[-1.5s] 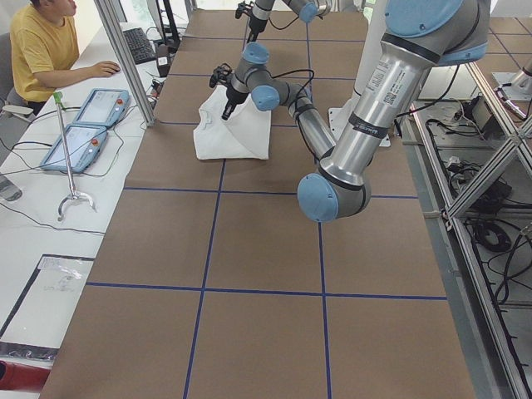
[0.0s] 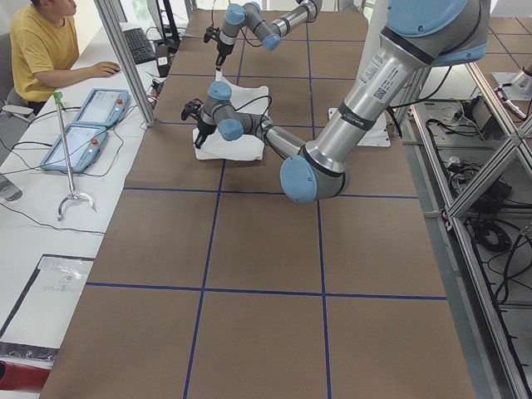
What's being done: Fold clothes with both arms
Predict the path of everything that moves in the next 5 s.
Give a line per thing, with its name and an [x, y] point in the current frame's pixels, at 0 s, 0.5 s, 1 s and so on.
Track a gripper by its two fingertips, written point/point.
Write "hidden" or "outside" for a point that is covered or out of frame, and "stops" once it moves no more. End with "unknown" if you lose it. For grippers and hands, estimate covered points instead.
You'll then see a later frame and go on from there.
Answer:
white shirt: [232, 123] [231, 124] [231, 125] [230, 126] [230, 126] [230, 129] [228, 140] [222, 153] [216, 156] [210, 160] [209, 160]
robot's left gripper: [198, 148]/[198, 147] [197, 146]/[202, 140] [219, 151]/[228, 137] [252, 161]/[258, 146] [258, 160]/[262, 150] [259, 156]/[259, 156] [236, 176]/[236, 176] [185, 190]/[185, 189] [164, 187]/[166, 185] [160, 187]/[173, 176] [161, 188]/[177, 176]
robot's right gripper: [217, 71]/[217, 71] [216, 74]/[219, 68] [217, 75]/[221, 65] [218, 77]/[223, 67] [219, 78]/[223, 68] [219, 78]/[223, 68] [220, 80]/[225, 70] [226, 86]/[230, 77] [231, 96]/[235, 87] [237, 114]/[245, 107] [248, 124]/[257, 118]

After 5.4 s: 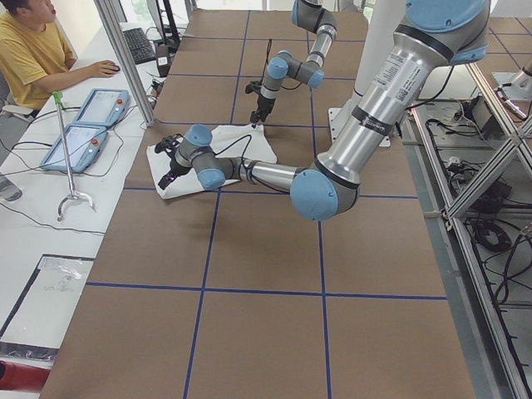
white shirt: [209, 160] [209, 160] [209, 159] [211, 157] [235, 140] [246, 135] stops
robot's left gripper: [162, 188]/[177, 176] [163, 188]/[177, 176] [163, 189]/[178, 177] [163, 186]/[178, 174] [167, 183]/[181, 171] [178, 178]/[192, 164] [216, 162]/[226, 145] [270, 150]/[274, 130] [292, 152]/[292, 135] [301, 152]/[300, 139] [303, 154]/[303, 141]
robot's right gripper: [252, 128]/[261, 122] [254, 131]/[261, 125] [256, 129]/[256, 129] [252, 113]/[252, 113] [272, 100]/[272, 100] [291, 109]/[291, 108] stops

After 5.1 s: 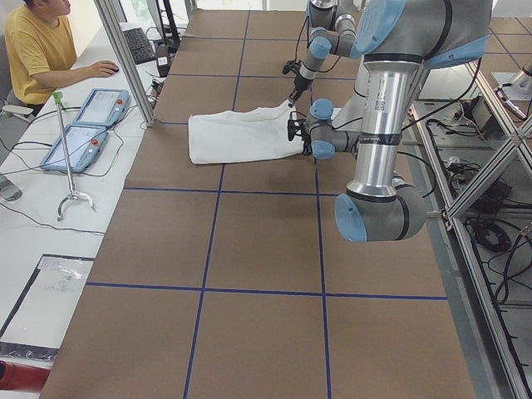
white shirt: [247, 136] [251, 133] [255, 130] [260, 129] [263, 129] [256, 131] [250, 133] stops
robot's left gripper: [303, 154]/[302, 142] [302, 149]/[302, 148] [303, 134]/[303, 134] [313, 111]/[313, 110] [296, 112]/[296, 111] [256, 119]/[256, 118] [236, 134]/[236, 134] [232, 143]/[232, 143] [230, 144]/[232, 139] [225, 144]/[233, 129] [225, 144]/[233, 129]
robot's right gripper: [289, 107]/[289, 107] [289, 107]/[289, 107] [290, 99]/[290, 98] [301, 76]/[302, 76] [289, 79]/[290, 78] [263, 79]/[263, 79] [236, 94]/[237, 94] [225, 102]/[225, 102] [219, 108]/[222, 105] [219, 113]/[227, 104] [224, 120]/[232, 109]

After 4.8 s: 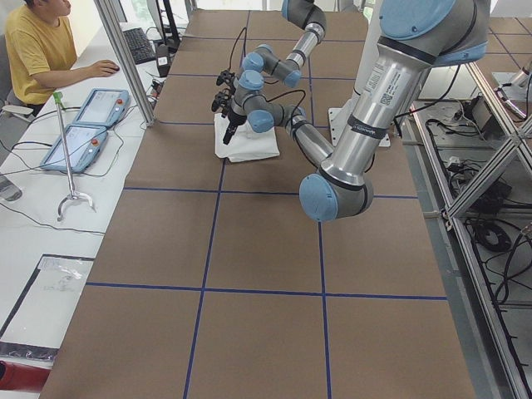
robot's left gripper: [225, 144]/[233, 130] [225, 143]/[233, 129] [225, 146]/[233, 132] [224, 154]/[230, 141] [224, 156]/[230, 144] [201, 168]/[206, 156] [187, 165]/[195, 153] [186, 155]/[200, 143] [169, 168]/[191, 157] [180, 222]/[200, 203] [234, 270]/[244, 242]
robot's right gripper: [223, 118]/[231, 108] [224, 120]/[230, 108] [211, 104]/[218, 91] [205, 92]/[211, 79] [207, 90]/[213, 78] [208, 90]/[214, 78] [213, 86]/[218, 75] [221, 61]/[223, 51] [236, 21]/[234, 11] outside outside

